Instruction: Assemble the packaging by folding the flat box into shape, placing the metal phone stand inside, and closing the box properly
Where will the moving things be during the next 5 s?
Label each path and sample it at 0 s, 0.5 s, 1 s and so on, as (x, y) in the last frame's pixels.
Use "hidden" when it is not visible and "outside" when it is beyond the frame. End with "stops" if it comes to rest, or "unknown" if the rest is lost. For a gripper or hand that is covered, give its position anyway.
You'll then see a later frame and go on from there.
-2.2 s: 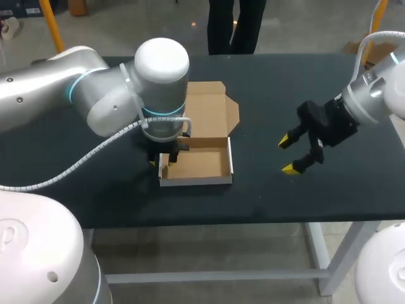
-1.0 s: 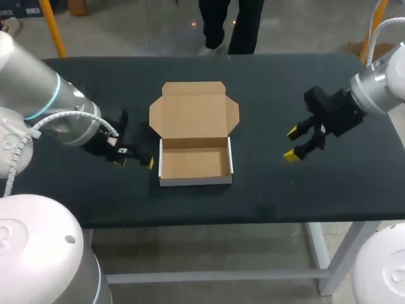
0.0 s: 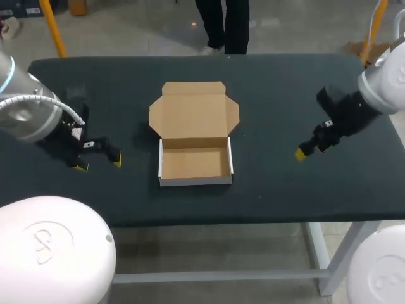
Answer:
robot's left gripper: (100, 163) (97, 161) (99, 155) (99, 152) (97, 152) (95, 152) (89, 149) (84, 146) (79, 141) (80, 137) (80, 136)
robot's right gripper: (312, 151) (329, 151) (336, 155) (338, 158) stops

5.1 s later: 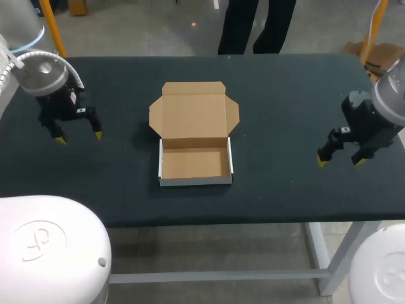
robot's left gripper: (80, 136) (78, 131) (79, 125) (79, 120) (78, 117) (78, 114) (77, 110) (78, 107) (78, 104) (77, 103) (77, 100)

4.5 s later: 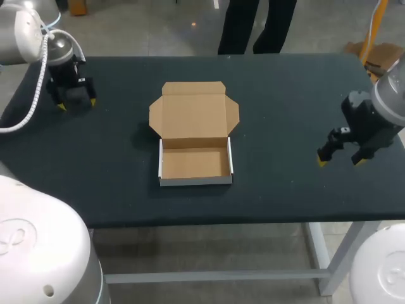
dark metal phone stand: (76, 94) (76, 94) (76, 94) (76, 94) (76, 94) (75, 92) (72, 93) (69, 96) (69, 101) (72, 109) (74, 112)
robot's left gripper: (77, 103) (77, 100) (76, 97) (76, 95) (76, 94) (75, 91) (72, 90) (69, 96) (70, 101) (74, 110) (74, 112)
robot's right gripper: (341, 160) (341, 160) (341, 160) (341, 160) (341, 160) (341, 160) (341, 160) (338, 157) (323, 149) (309, 154) (305, 155)

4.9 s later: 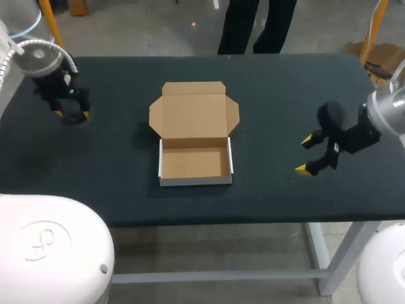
dark metal phone stand: (73, 112) (76, 112) (85, 115) (104, 122) (126, 130) (151, 139) (175, 149) (189, 156) (194, 155) stops
robot's left gripper: (74, 111) (76, 114) (82, 112) (103, 116) (127, 126) (152, 136) (174, 146) (189, 153) (193, 153) stops

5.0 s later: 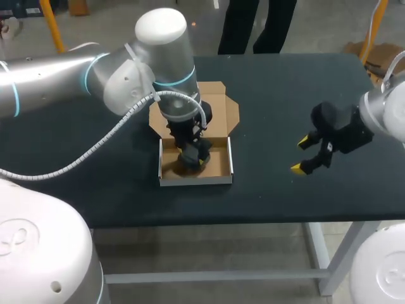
cardboard box: (195, 134) (195, 134) (195, 134) (195, 134) (195, 134) (195, 134) (195, 134) (195, 134) (195, 134) (196, 137) (196, 144)
dark metal phone stand: (194, 156) (194, 157) (194, 159) (194, 160) (194, 160) (194, 160) (194, 160) (194, 160) (194, 160) (195, 164) (195, 171)
robot's left gripper: (193, 154) (192, 157) (194, 154) (194, 153) (195, 151) (196, 150) (192, 152) (193, 160) (197, 170) (201, 180) (201, 188)

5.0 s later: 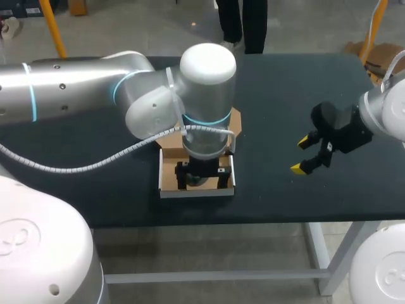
robot's left gripper: (201, 188) (202, 195) (207, 184) (199, 163) (174, 144) (155, 125) (151, 127) (142, 126) (137, 125) (138, 126) (147, 128)
robot's right gripper: (301, 156) (301, 156) (301, 156) (301, 156) (301, 156) (301, 156) (301, 156) (296, 151) (289, 137) (281, 127) (275, 121)

